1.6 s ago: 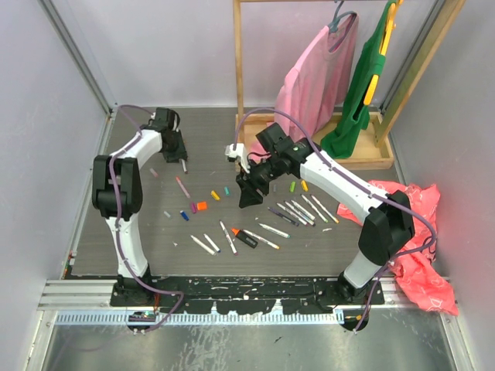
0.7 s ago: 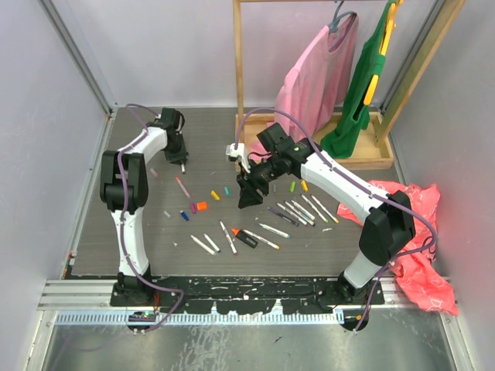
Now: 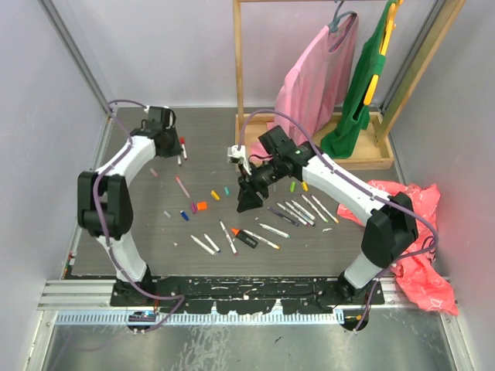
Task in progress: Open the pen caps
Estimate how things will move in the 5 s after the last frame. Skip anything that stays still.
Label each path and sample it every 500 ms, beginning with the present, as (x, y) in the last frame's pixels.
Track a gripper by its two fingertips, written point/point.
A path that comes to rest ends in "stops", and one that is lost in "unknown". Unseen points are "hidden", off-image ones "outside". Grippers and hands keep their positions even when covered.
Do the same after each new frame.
white pen with magenta tip: (178, 155) (206, 169) (233, 183) (245, 188) (256, 193) (256, 191) (256, 193) (256, 197) (255, 201) stops
magenta pen cap: hidden hidden (229, 161) (241, 166) (254, 172) (253, 169) (252, 170) (250, 175) (248, 179) (247, 179) (243, 174)
robot's left gripper: (178, 154)/(180, 154) (201, 166)/(203, 165) (233, 185)/(234, 185) (256, 200)/(258, 201) (257, 197)/(259, 197) (252, 197)/(259, 201) (230, 188)/(245, 209) (244, 169)/(249, 181) (250, 172)/(251, 179) (254, 177)/(254, 178) (249, 171)/(250, 172)
robot's right gripper: (238, 210)/(238, 200) (252, 190)/(255, 180) (254, 190)/(254, 177) (254, 191)/(254, 178) (251, 192)/(251, 186) (249, 190)/(249, 188) (250, 191)/(250, 189) (250, 199)/(249, 197) stops

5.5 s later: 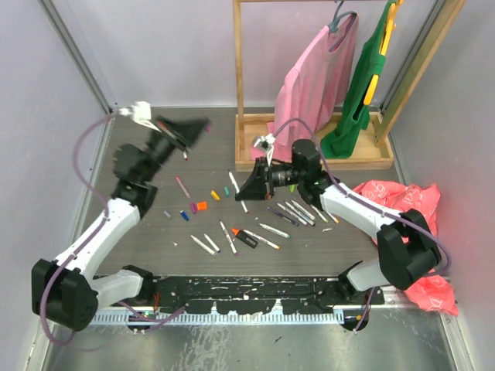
white pen with magenta tip: (238, 192) (235, 205) (235, 202) (236, 199) (230, 194) (214, 184) (200, 178) (194, 180) stops
magenta pen cap: (207, 128) (170, 110) (167, 131) (163, 152) (161, 166) stops
robot's left gripper: (208, 119)/(208, 119) (175, 121)/(176, 121) (166, 163)/(167, 162) (159, 164)/(160, 163) (157, 168)/(161, 164) (153, 156)/(158, 149) (156, 179)/(168, 166) (135, 185)/(152, 173) (136, 189)/(153, 177) (146, 187)/(162, 175) (165, 166)/(182, 154)
robot's right gripper: (235, 198)/(235, 196) (233, 211)/(234, 209) (235, 203)/(236, 201) (236, 204)/(237, 203) (235, 203)/(236, 201) (216, 194)/(217, 193) (196, 180)/(198, 179) (194, 185)/(196, 183) (193, 183)/(198, 179) (193, 179)/(198, 175) (232, 198)/(234, 191)

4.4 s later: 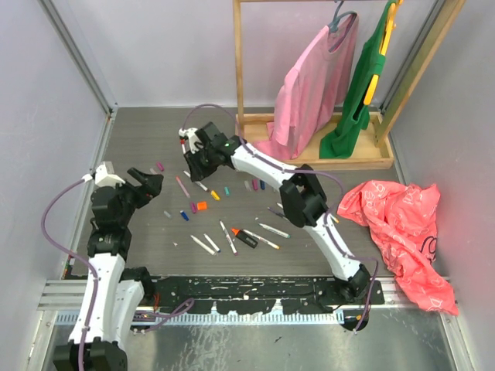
white pen with red tip: (184, 151) (184, 151) (184, 151) (184, 151) (185, 151) (186, 151) (186, 150) (205, 163) (224, 186) (238, 199) (246, 201)
red pen cap: (182, 141) hidden hidden hidden hidden hidden hidden (203, 147) (222, 169) (237, 182) (245, 184)
robot's left gripper: (144, 188)/(161, 176) (161, 173)/(176, 160) (178, 152)/(188, 148) (183, 149)/(189, 147) (183, 151)/(190, 150) (186, 152)/(188, 151) (185, 152)/(187, 152) (203, 164)/(204, 164) (224, 190)/(225, 191) (242, 202)/(243, 203) (248, 201)/(249, 202)
robot's right gripper: (192, 180)/(198, 176) (225, 192)/(227, 185) (247, 198)/(248, 191) (246, 199)/(247, 192) (246, 199)/(247, 192) (245, 199)/(246, 193) (243, 201)/(245, 195) (245, 201)/(248, 190) (246, 196)/(245, 182) (248, 196)/(246, 182) (246, 198)/(244, 186)

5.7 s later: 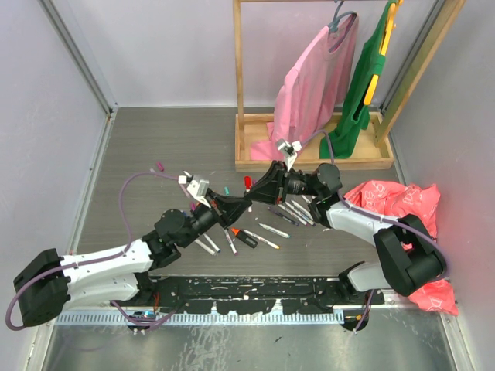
white pen with red tip: (249, 199) (248, 199) (247, 199) (248, 201) (247, 201) (246, 200) (242, 199) (237, 200) stops
red pen cap: (247, 182) (246, 182) (244, 183) (243, 184) (242, 183) (240, 182) (223, 162) (191, 137) (176, 139) hidden (170, 162)
robot's left gripper: (249, 199)/(250, 200) (242, 197)/(252, 208) (225, 177)/(236, 187) (241, 188)/(247, 190) (245, 186)/(248, 186) (247, 185)/(248, 185) (239, 180)/(241, 181) (185, 112)/(186, 111) (177, 160)/(178, 159) (169, 158)/(171, 157) (168, 164)/(172, 161)
robot's right gripper: (244, 195)/(243, 193) (242, 195)/(242, 193) (242, 197)/(242, 195) (242, 198)/(242, 197) (241, 200)/(241, 198) (240, 201)/(241, 198) (236, 202)/(236, 201) (230, 209)/(231, 208) (232, 208)/(232, 206) stops

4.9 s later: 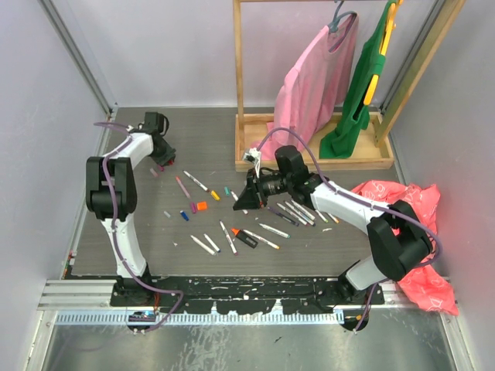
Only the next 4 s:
white pen with red tip: (239, 202) (231, 196) (223, 190) (214, 183) (207, 178) stops
robot's left gripper: (168, 164)/(172, 161) (167, 165)/(172, 161) (162, 162)/(172, 154) (157, 189)/(173, 180) (152, 200)/(170, 191) (155, 195)/(174, 188) (167, 186)/(184, 180) (144, 134)/(165, 135) (140, 127)/(161, 131)
robot's right gripper: (233, 207)/(234, 206) (235, 203)/(235, 201) (215, 187)/(216, 186) (203, 178)/(204, 176) (205, 179)/(208, 176) (207, 173)/(211, 168) (254, 181)/(266, 155) (300, 127)/(332, 103) (330, 110)/(372, 93)

